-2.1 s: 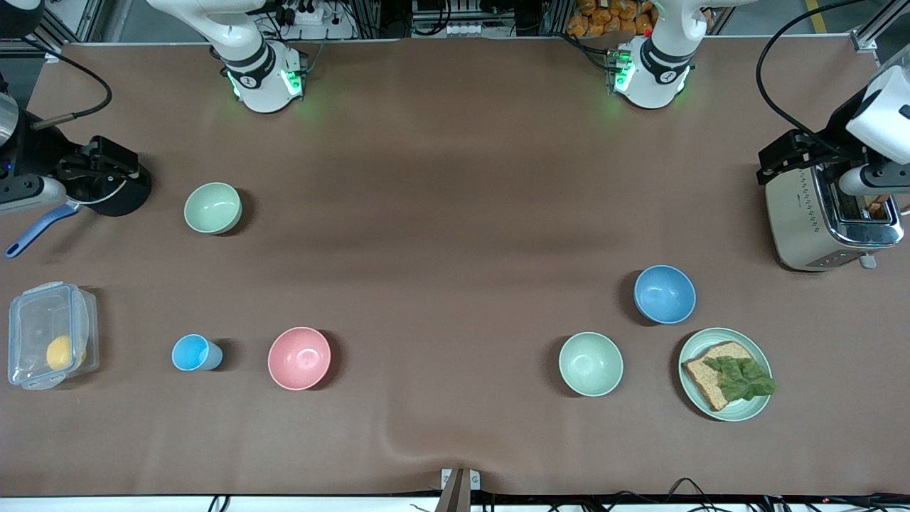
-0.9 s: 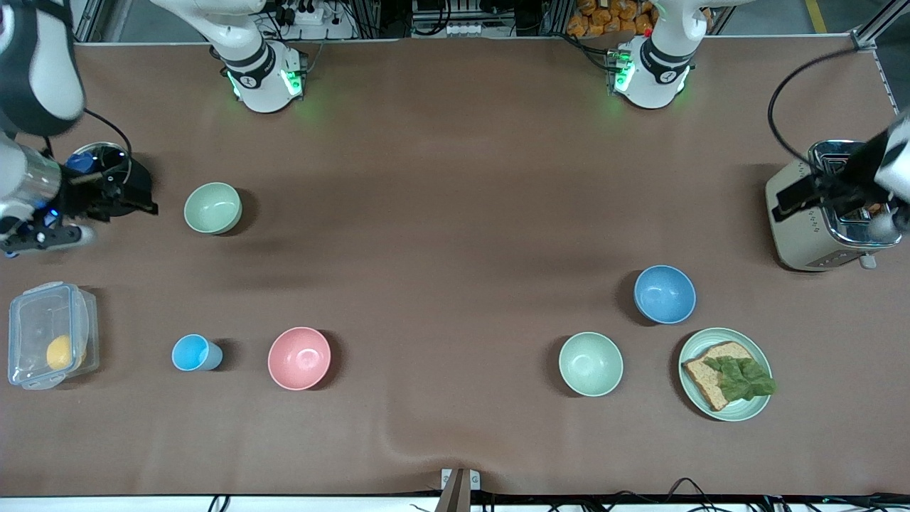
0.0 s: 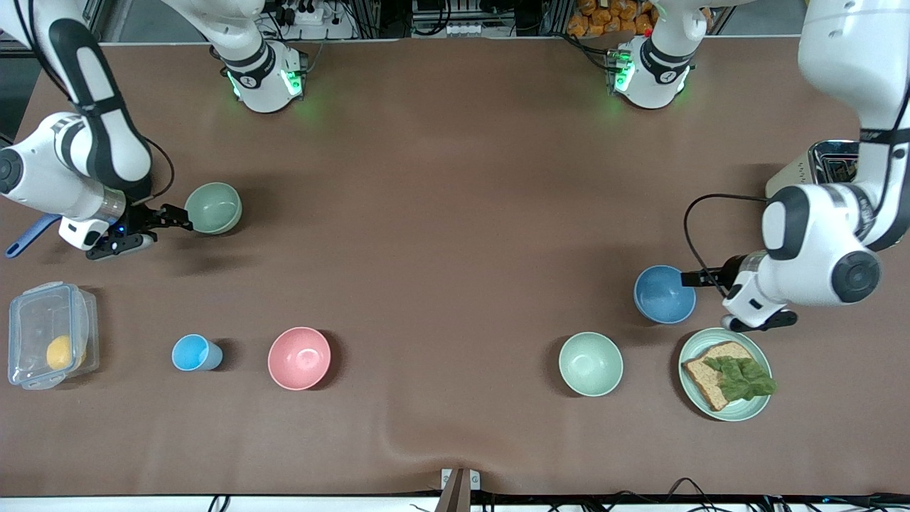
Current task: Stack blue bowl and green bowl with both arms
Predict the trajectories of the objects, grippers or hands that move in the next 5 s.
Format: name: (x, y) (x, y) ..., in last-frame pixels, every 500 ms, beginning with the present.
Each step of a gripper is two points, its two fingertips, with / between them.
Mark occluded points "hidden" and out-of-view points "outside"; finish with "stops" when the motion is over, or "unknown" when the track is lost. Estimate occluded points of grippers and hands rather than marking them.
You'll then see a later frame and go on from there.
green bowl: (213, 208) (213, 208) (217, 210) (236, 214) (291, 208) (385, 204) (440, 206) (450, 207) stops
blue bowl: (664, 294) (664, 294) (664, 294) (664, 295) (665, 296) (649, 282) (584, 250) (548, 231) (516, 212) (499, 198) (480, 201)
robot's left gripper: (685, 278)/(724, 273) (677, 291)/(714, 286) (671, 292)/(707, 287) (681, 290)/(690, 289) (692, 295)/(695, 295) (681, 280)/(684, 280) (599, 240)/(602, 240) (547, 214)/(550, 213) (543, 208)/(546, 207) (524, 193)/(526, 192) (501, 196)/(504, 196)
robot's right gripper: (156, 237)/(189, 227) (171, 233)/(197, 223) (187, 228)/(197, 224) (211, 224)/(213, 224) (260, 216)/(262, 215) (362, 205)/(364, 205) (420, 204)/(422, 205) (435, 203)/(436, 203) (422, 204)/(444, 214) (398, 207)/(421, 234) (410, 215)/(424, 246)

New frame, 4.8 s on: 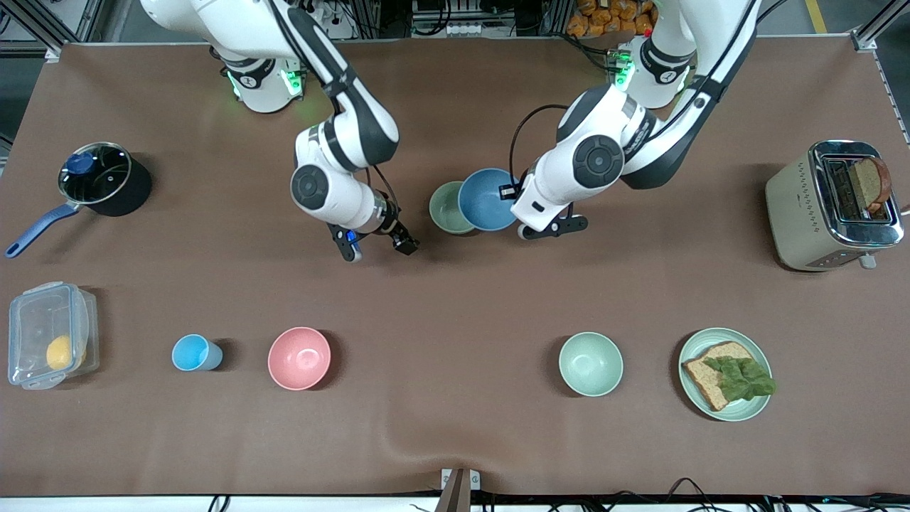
blue bowl: (491, 199) (467, 203) (459, 208) stops
robot's left gripper: (515, 194)/(518, 194) (491, 198)/(493, 198) (485, 201)/(487, 201) (479, 198)/(481, 197) (473, 202)/(483, 200) (469, 219)/(504, 210) (554, 265)/(597, 252) (643, 277)/(691, 266) (699, 264)/(750, 257) (725, 209)/(780, 205) (739, 192)/(796, 188)
robot's right gripper: (399, 213)/(416, 244) (412, 219)/(425, 250) (420, 216)/(432, 246) (422, 215)/(433, 245) (420, 214)/(432, 244) (415, 218)/(428, 247) (369, 223)/(385, 251) (292, 218)/(315, 244) (239, 226)/(265, 248) (191, 227)/(224, 245) (110, 208)/(153, 215)

